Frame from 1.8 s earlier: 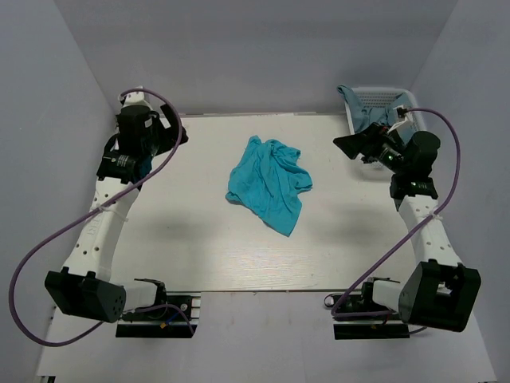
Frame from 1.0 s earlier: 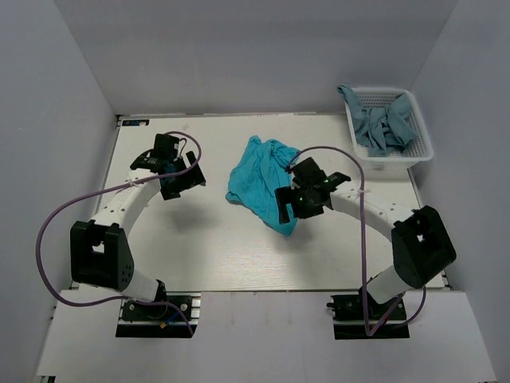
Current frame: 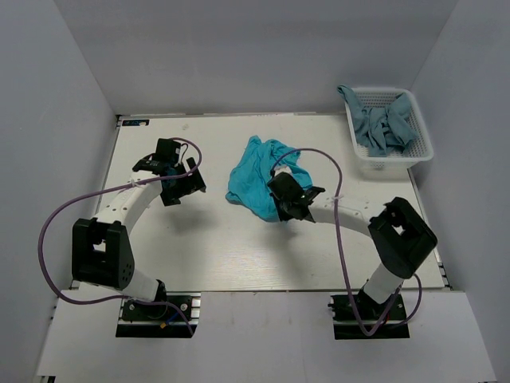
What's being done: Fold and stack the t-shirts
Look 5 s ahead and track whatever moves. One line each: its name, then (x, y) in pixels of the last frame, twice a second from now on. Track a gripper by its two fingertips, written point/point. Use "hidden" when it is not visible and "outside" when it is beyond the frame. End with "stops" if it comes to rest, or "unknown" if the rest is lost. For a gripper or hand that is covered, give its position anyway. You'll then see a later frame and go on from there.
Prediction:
turquoise t-shirt: (268, 179) (279, 169) (294, 171) (299, 172) (295, 159) (282, 146) (274, 176) (272, 199) (267, 187) (266, 164) (266, 164)
robot's left gripper: (180, 202)/(204, 191) (202, 198)/(225, 190) (237, 198)/(261, 195) (265, 202)/(266, 202) (249, 164)/(249, 164) (147, 114)/(147, 114) (84, 141)/(84, 141) (181, 164)/(181, 164) (182, 151)/(182, 151) (182, 122)/(204, 112) (161, 163)/(183, 151)
robot's right gripper: (284, 211)/(284, 211) (326, 128)/(326, 128) (346, 129)/(346, 129) (350, 135)/(350, 135) (364, 123)/(364, 123) (424, 92)/(424, 92) (447, 104)/(447, 104) (358, 142)/(358, 142) (340, 133)/(340, 133) (330, 106)/(343, 108) (327, 129)/(353, 132)

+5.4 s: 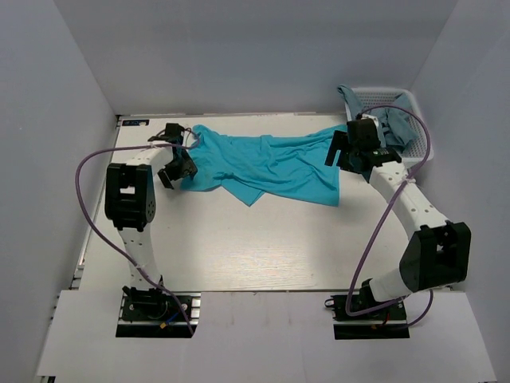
turquoise t-shirt: (266, 164) (266, 164) (266, 164) (266, 164) (264, 161) (248, 156) (227, 169) (223, 217) (230, 224) (247, 219) (254, 217)
robot's left gripper: (173, 189)/(192, 179) (188, 186)/(188, 186) (191, 186)/(191, 186) (189, 188)/(189, 188) (188, 178)/(188, 178) (146, 106)/(146, 106) (48, 85)/(48, 85) (13, 111)/(13, 111) (166, 116)/(166, 116) (195, 137)/(195, 137) (188, 148)/(188, 148)
robot's right gripper: (331, 159)/(357, 165) (336, 170)/(360, 179) (326, 189)/(348, 197) (333, 197)/(341, 200) (332, 192)/(332, 192) (360, 118)/(360, 118) (403, 107)/(403, 107) (421, 126)/(421, 126) (347, 140)/(347, 140) (324, 153)/(324, 153) (329, 138)/(329, 138)

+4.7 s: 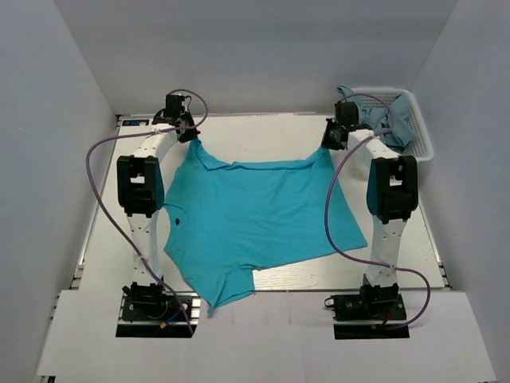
turquoise t-shirt: (253, 217) (255, 216) (263, 224) (263, 224) (263, 224) (263, 224) (264, 222) (253, 208) (241, 188) stops
robot's left gripper: (196, 136)/(196, 136) (181, 159)/(181, 159) (182, 208)/(182, 208) (184, 250)/(198, 234) (181, 221)/(201, 202) (191, 192)/(210, 176) (190, 195)/(208, 179) (188, 175)/(206, 159) (184, 142)/(200, 127) (162, 141)/(182, 124) (169, 261)/(192, 243)
robot's right gripper: (325, 144)/(325, 144) (332, 144)/(332, 144) (336, 150)/(336, 150) (340, 158)/(341, 158) (331, 157)/(350, 160) (307, 156)/(324, 157) (311, 153)/(327, 158) (313, 148)/(328, 155) (307, 142)/(323, 149) (304, 140)/(326, 146) (314, 207)/(336, 215)

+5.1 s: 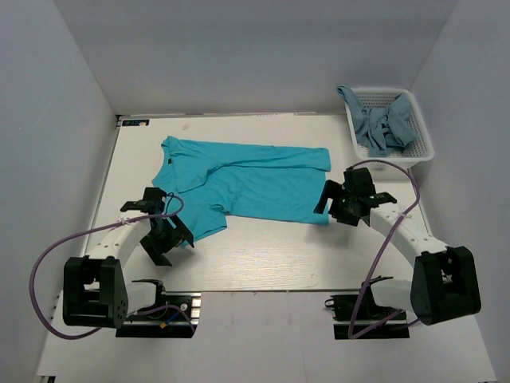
turquoise t-shirt: (239, 184) (240, 184) (241, 183) (243, 181) (243, 177) (240, 168) (240, 164) (241, 164) (241, 164) (246, 168) (261, 179)
robot's left gripper: (172, 264)/(192, 247) (182, 246)/(185, 243) (190, 239)/(190, 239) (198, 210)/(198, 210) (204, 172)/(204, 172) (199, 139)/(199, 139) (191, 129)/(191, 129) (182, 139)/(195, 123) (175, 150)/(191, 134) (194, 156)/(211, 141) (242, 129)/(255, 118)
robot's right gripper: (315, 210)/(337, 218) (317, 213)/(339, 222) (314, 218)/(333, 225) (322, 220)/(322, 220) (317, 192)/(317, 192) (317, 168)/(317, 168) (322, 158)/(322, 158) (315, 154)/(334, 164) (306, 146)/(328, 152) (292, 163)/(313, 166) (264, 243)/(282, 236)

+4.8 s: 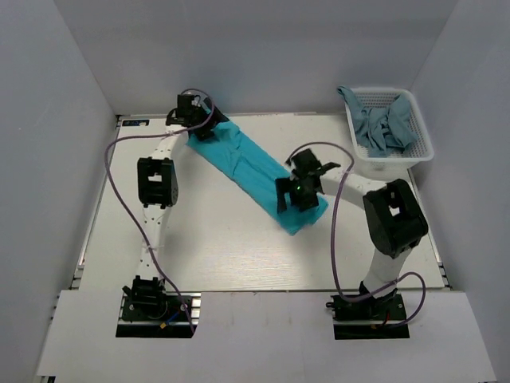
turquoise t-shirt: (256, 173) (270, 190) (267, 187) (267, 187) (267, 187) (267, 187) (267, 187) (267, 187) (267, 186) (266, 168) (265, 159)
robot's left gripper: (215, 133)/(229, 120) (269, 130)/(282, 121) (245, 104)/(263, 94) (226, 227)/(250, 218) (243, 265)/(255, 262) (252, 266)/(252, 266) (245, 255)/(252, 254) (234, 254)/(248, 252) (245, 251)/(245, 251) (250, 205)/(250, 205) (249, 156)/(249, 156)
robot's right gripper: (278, 212)/(299, 210) (243, 266)/(255, 255) (249, 246)/(265, 238) (286, 246)/(310, 246) (287, 261)/(307, 262) (288, 257)/(296, 258) (289, 253)/(289, 253) (289, 252)/(289, 252) (287, 248)/(287, 248) (279, 194)/(279, 194) (279, 160)/(279, 160)

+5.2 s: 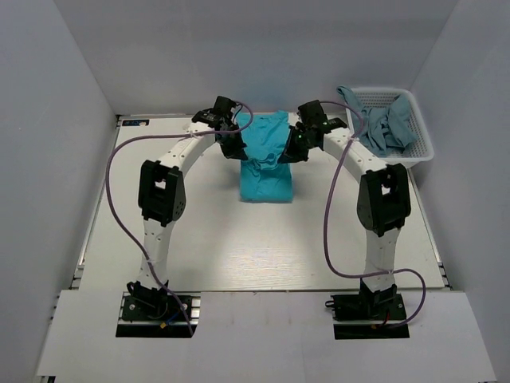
turquoise t-shirt: (265, 157) (265, 156) (265, 156) (265, 156) (265, 156) (266, 159) (270, 174) (271, 182) stops
robot's left gripper: (247, 158)/(247, 158) (250, 155)/(250, 155) (224, 153)/(244, 142) (236, 199)/(252, 194) (243, 197)/(250, 195) (247, 196)/(247, 196) (243, 210)/(243, 210) (242, 187)/(242, 187) (251, 155)/(251, 155) (250, 153)/(250, 153) (238, 150)/(259, 141)
robot's right gripper: (280, 161)/(280, 161) (283, 158)/(283, 158) (281, 144)/(300, 151) (284, 195)/(302, 201) (285, 195)/(295, 198) (286, 196)/(286, 196) (295, 207)/(295, 207) (298, 196)/(298, 196) (300, 170)/(300, 170) (296, 160)/(296, 160) (288, 143)/(303, 155)

